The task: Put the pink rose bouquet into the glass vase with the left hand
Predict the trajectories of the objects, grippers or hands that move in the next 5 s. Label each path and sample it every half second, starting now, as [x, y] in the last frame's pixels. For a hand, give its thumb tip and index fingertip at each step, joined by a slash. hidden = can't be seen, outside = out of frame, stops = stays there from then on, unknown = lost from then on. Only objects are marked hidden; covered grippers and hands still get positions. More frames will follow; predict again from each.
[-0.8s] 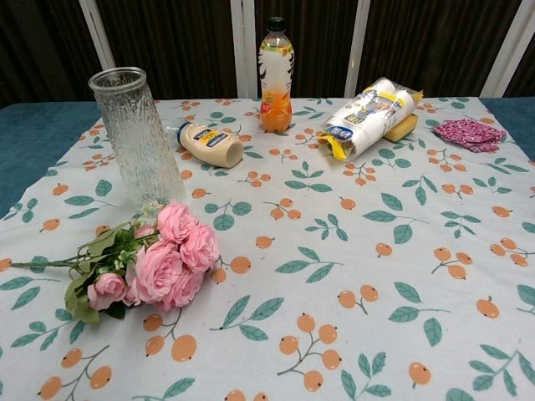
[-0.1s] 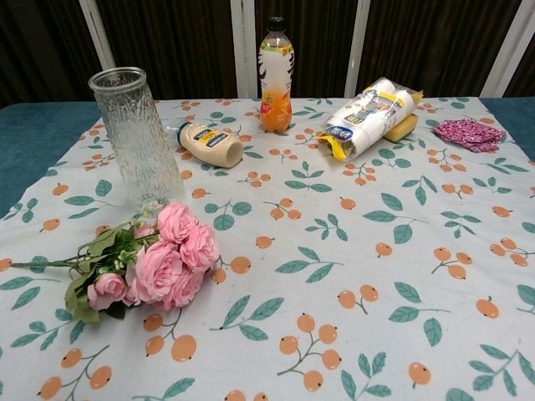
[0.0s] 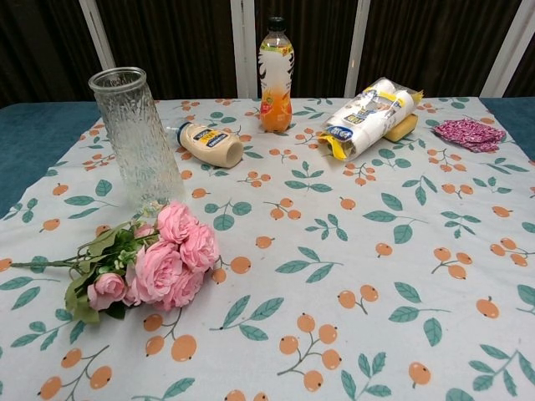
pink rose bouquet: [140, 264] [140, 264] [140, 264] [140, 264] [140, 262] [138, 259] [145, 246] [158, 170] [140, 53] [98, 12] [78, 15]
left robot hand: outside outside [29, 290]/[86, 183] [89, 305]/[136, 203] [120, 295]/[155, 210] [128, 291]/[155, 219] [140, 277]/[160, 210] [154, 212]/[163, 133] outside outside outside

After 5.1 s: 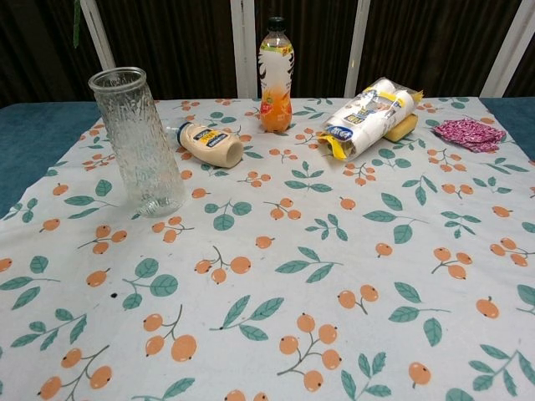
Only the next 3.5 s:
pink rose bouquet: [78, 15] [102, 18] [120, 21] [126, 20] [131, 30] [123, 40] [119, 43] [119, 43]

